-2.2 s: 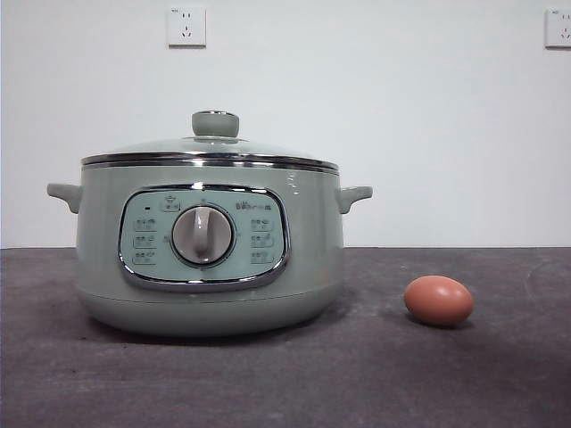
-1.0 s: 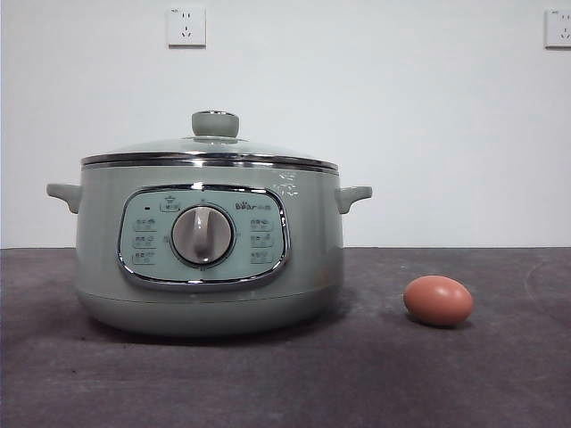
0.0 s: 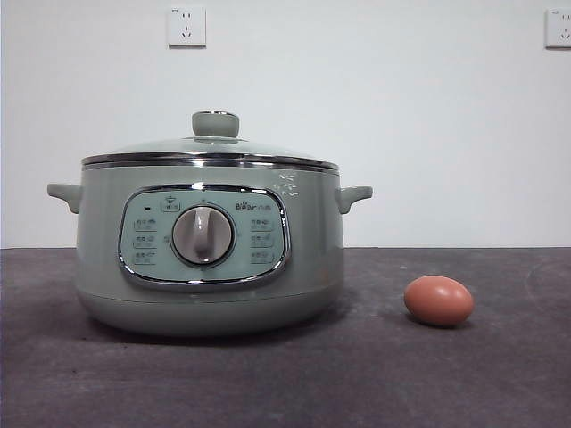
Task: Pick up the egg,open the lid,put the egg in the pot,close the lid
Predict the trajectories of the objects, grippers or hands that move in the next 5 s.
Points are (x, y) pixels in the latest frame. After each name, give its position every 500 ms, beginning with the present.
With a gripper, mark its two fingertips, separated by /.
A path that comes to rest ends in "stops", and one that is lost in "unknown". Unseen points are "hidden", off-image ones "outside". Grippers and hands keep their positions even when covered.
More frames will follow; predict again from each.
brown egg: (438, 300) (438, 300) (438, 300) (438, 301) (437, 287) (452, 184) (501, 36) (512, 22) (512, 22) (488, 27) (388, 62)
glass pot lid with knob: (211, 149) (211, 149) (211, 149) (211, 149) (211, 149) (211, 149) (211, 149) (211, 149) (211, 149) (191, 111) (129, 44)
left gripper: outside outside outside outside outside outside (138, 96)/(197, 68) (191, 138)/(249, 128) (200, 135)/(236, 132) (177, 89)/(217, 86) outside
right gripper: outside outside (432, 170)/(498, 195) (405, 283)/(459, 278) (418, 295)/(453, 287) (429, 189)/(470, 188) (474, 32)/(528, 47) (484, 18)/(538, 32) (484, 18)/(538, 32) (462, 22)/(515, 38) (365, 56)/(412, 72)

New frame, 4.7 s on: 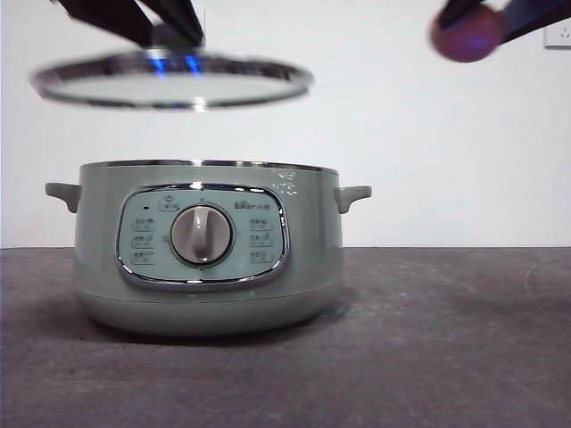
brown egg: (467, 32) (319, 88) hidden hidden hidden hidden hidden hidden hidden hidden hidden
glass pot lid with knob: (172, 76) (91, 16) (53, 1) (52, 2) (52, 2) (88, 31) (163, 102) (201, 138) (209, 148) stops
left gripper: (156, 47)/(199, 44) outside outside outside outside outside (170, 94)/(212, 92) (188, 119)/(228, 117) (197, 134)/(236, 131) (192, 137)/(240, 132) (117, 43)/(169, 36)
right gripper: (442, 26)/(493, 43) (297, 83)/(340, 98) (215, 185)/(253, 187) (204, 238)/(239, 238) (196, 243)/(244, 243) (221, 160)/(287, 160) outside outside outside outside outside

